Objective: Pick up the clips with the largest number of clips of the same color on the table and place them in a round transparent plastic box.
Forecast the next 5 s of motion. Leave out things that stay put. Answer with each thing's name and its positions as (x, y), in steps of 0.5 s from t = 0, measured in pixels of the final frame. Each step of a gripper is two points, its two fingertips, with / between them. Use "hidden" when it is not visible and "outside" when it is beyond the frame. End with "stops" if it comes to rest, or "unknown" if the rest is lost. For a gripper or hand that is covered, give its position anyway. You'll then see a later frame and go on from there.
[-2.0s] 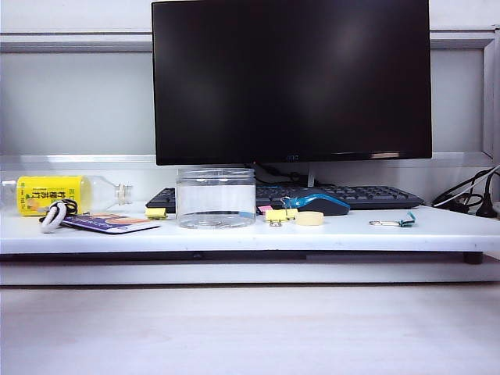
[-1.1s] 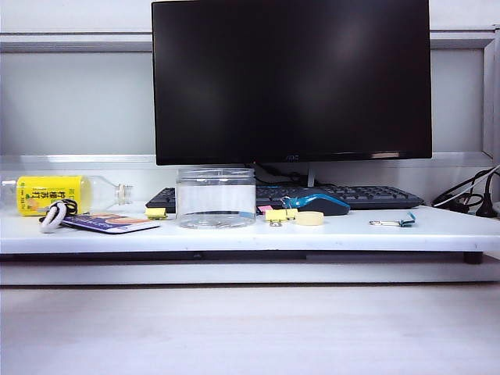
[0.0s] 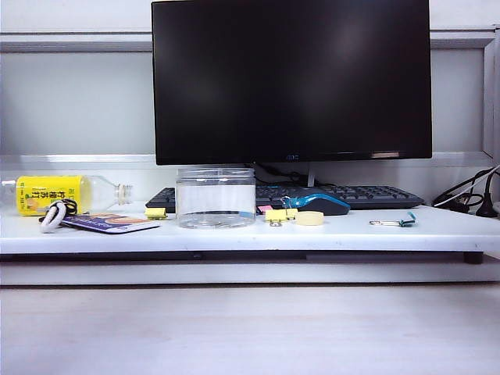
yellow binder clip: (156, 213) (156, 213) (156, 213) (156, 213) (156, 213) (156, 213) (156, 213) (156, 213) (156, 213) (157, 213) (163, 195)
round transparent plastic box: (216, 198) (216, 198) (216, 198) (216, 198) (216, 198) (217, 198) (220, 198) (224, 198) stops
robot's left gripper: outside outside (103, 120)/(119, 126) (135, 161)/(153, 178) (141, 177)/(175, 183) (136, 205)/(175, 206) (142, 221)/(180, 221) (152, 220)/(183, 219) (153, 223)/(185, 221) (163, 223)/(179, 222) (161, 217)/(177, 216)

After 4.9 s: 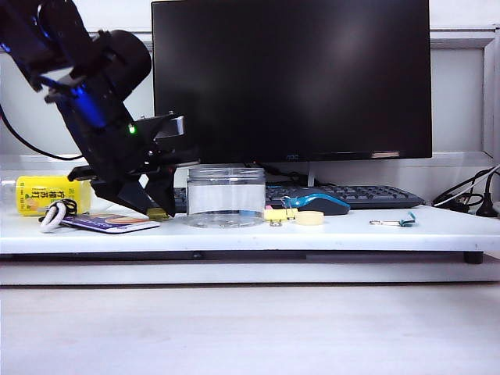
yellow binder clip: (158, 213) (178, 142) (211, 135) (209, 174) (206, 215) stops
robot's left gripper: (163, 222)/(179, 221) (179, 150)/(194, 145) (219, 140)/(232, 131) (220, 153)/(234, 146) (224, 114)/(241, 103) (158, 49)/(176, 40) (145, 103)/(162, 96) (147, 100)/(165, 93) (151, 95)/(169, 88) (151, 95)/(169, 88) (174, 84)/(190, 72)
robot's right gripper: outside outside outside outside outside outside (405, 80)/(422, 91) (322, 135)/(337, 144) (272, 165)/(287, 172) (284, 185)/(299, 189) (280, 183)/(298, 188)

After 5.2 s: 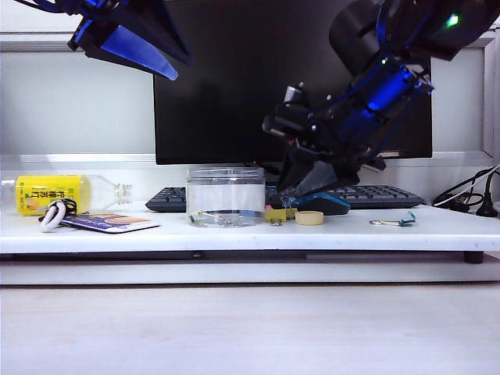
yellow binder clip: (290, 212) (290, 212) (288, 212) (286, 212) (278, 211) (272, 211) stops
robot's left gripper: (181, 77)/(196, 63) (189, 61)/(204, 45) (189, 61)/(204, 45) (189, 61)/(204, 45) (190, 61)/(205, 45) (188, 64)/(203, 47) (186, 68)/(200, 52) (171, 90)/(184, 75) (173, 89)/(185, 74) (178, 84)/(189, 67) (178, 83)/(189, 67)
robot's right gripper: (277, 191)/(294, 197) (272, 195)/(288, 200) (278, 209)/(279, 209) (267, 196)/(281, 200) (265, 206)/(271, 208) (269, 190)/(274, 191) (268, 191)/(278, 194) (276, 195)/(288, 197) (290, 166)/(304, 167) (282, 188)/(293, 185) (273, 197)/(285, 191)

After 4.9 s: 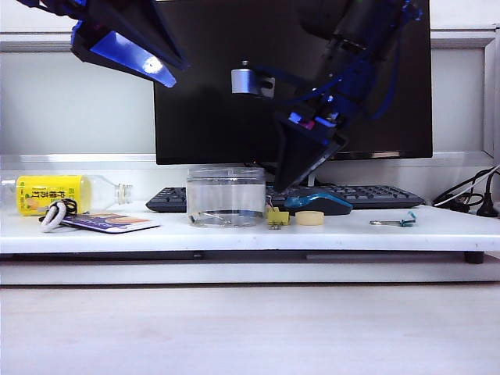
yellow binder clip: (206, 217) (206, 217) (206, 217) (205, 217) (204, 217) (203, 217) (198, 217) stops
yellow binder clip: (277, 219) (278, 218) (279, 218) (280, 217) (280, 216) (281, 216) (284, 216) (289, 216) (297, 216) (299, 216) (293, 216)
beige tape roll: (309, 218) (309, 218) (309, 218) (312, 218) (312, 218) (312, 218) (313, 218) (315, 218) (320, 218) (321, 218) (323, 211)
robot's right gripper: (275, 193)/(288, 188) (271, 224)/(283, 217) (270, 228)/(282, 219) (273, 226)/(285, 216) (266, 211)/(281, 204) (264, 216)/(283, 210) (263, 224)/(282, 219) (266, 223)/(274, 221) (277, 198)/(295, 195) (295, 212)/(312, 209) (299, 223)/(316, 219)

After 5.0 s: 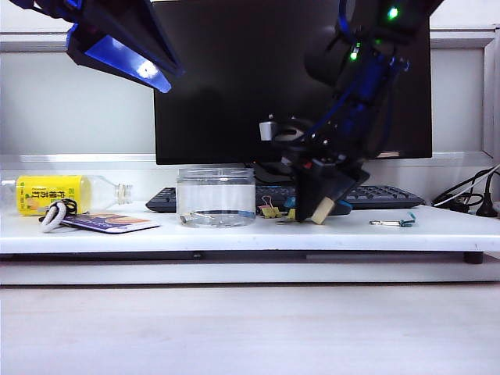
yellow binder clip: (294, 216) (288, 215) (285, 188) (277, 142) (238, 121) (212, 151) (213, 158) (208, 209) (208, 214) stops
beige tape roll: (323, 211) (335, 217) (339, 219) stops
robot's right gripper: (299, 221)/(315, 218) (297, 224)/(304, 223) (301, 207)/(304, 206) (288, 145)/(291, 145) (249, 121)/(255, 123) (220, 152)/(226, 154) (220, 155)/(227, 156) (232, 158)/(244, 160) (261, 156)/(272, 158) (262, 179)/(272, 179) (270, 163)/(278, 168)

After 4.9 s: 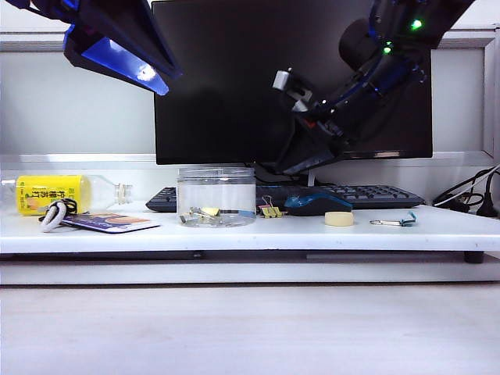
yellow binder clip: (270, 211) (270, 211) (270, 211) (270, 211) (270, 211) (270, 211) (268, 209) (264, 183) (244, 150) (220, 147) (211, 192)
robot's left gripper: (171, 92)/(181, 76) (173, 89)/(184, 73) (174, 89)/(183, 74) (176, 86)/(186, 71) (182, 80)/(191, 64) (184, 77)/(194, 62) (184, 77)/(194, 61) (184, 77)/(194, 62) (165, 94)/(177, 85) (165, 93)/(177, 85) (159, 100)/(172, 90)
robot's right gripper: (274, 171)/(283, 175) (262, 159)/(271, 165) (272, 181)/(281, 185) (272, 191)/(281, 194) (269, 195)/(278, 197) (264, 197)/(273, 198) (263, 201)/(265, 202) (265, 194)/(266, 194) (244, 132)/(245, 132) (208, 133)/(209, 134) (207, 133)/(216, 140)

